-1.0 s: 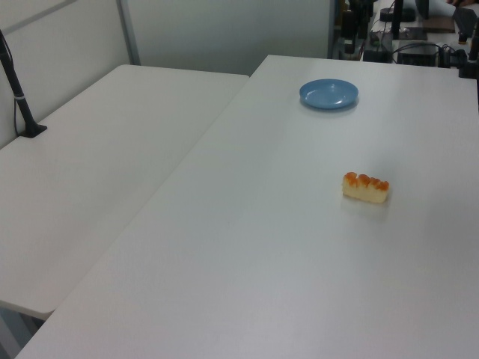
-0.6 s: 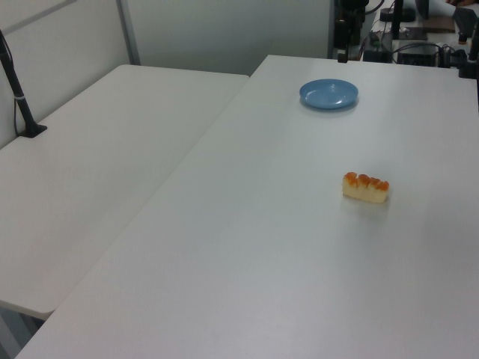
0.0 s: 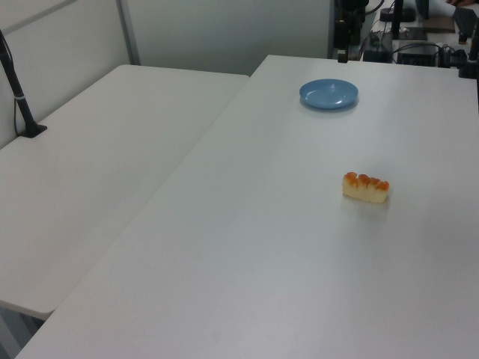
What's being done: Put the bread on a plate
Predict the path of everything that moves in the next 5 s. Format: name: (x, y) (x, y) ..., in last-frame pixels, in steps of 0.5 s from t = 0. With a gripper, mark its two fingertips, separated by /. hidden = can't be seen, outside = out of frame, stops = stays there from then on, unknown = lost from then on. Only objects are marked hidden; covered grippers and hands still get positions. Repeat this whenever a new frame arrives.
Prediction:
toasted bread roll: (365, 188) (365, 188) (365, 188) (365, 188) (365, 188) (365, 188) (365, 188) (365, 188) (365, 188) (362, 183) (341, 143)
gripper: (355, 45)/(343, 62) (355, 45)/(343, 62) (357, 45)/(346, 62) (360, 51)/(350, 68) (383, 83)/(376, 100) (379, 137)/(369, 157) (378, 155)/(369, 176) (377, 166)/(370, 188) (374, 176)/(365, 197) (368, 181)/(364, 191) (347, 141)/(341, 149)

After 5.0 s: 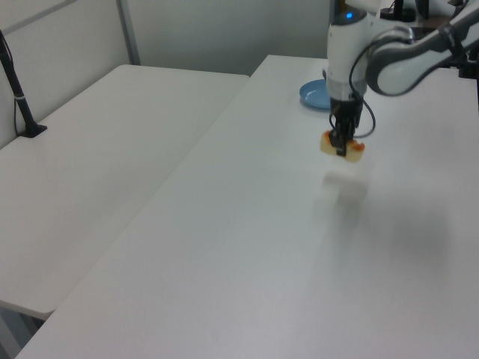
toasted bread roll: (342, 147) (324, 96) (324, 80) (327, 76) (328, 83) (332, 86) (330, 90) stops
gripper: (348, 146)/(342, 154) (331, 94)/(323, 101) (331, 78)/(322, 84) (333, 74)/(325, 78) (334, 82)/(326, 86) (339, 84)/(331, 88) (344, 82)/(328, 91) (344, 73)/(327, 83) (351, 35)/(331, 43) (363, 14)/(348, 28) (338, 40)/(326, 55)

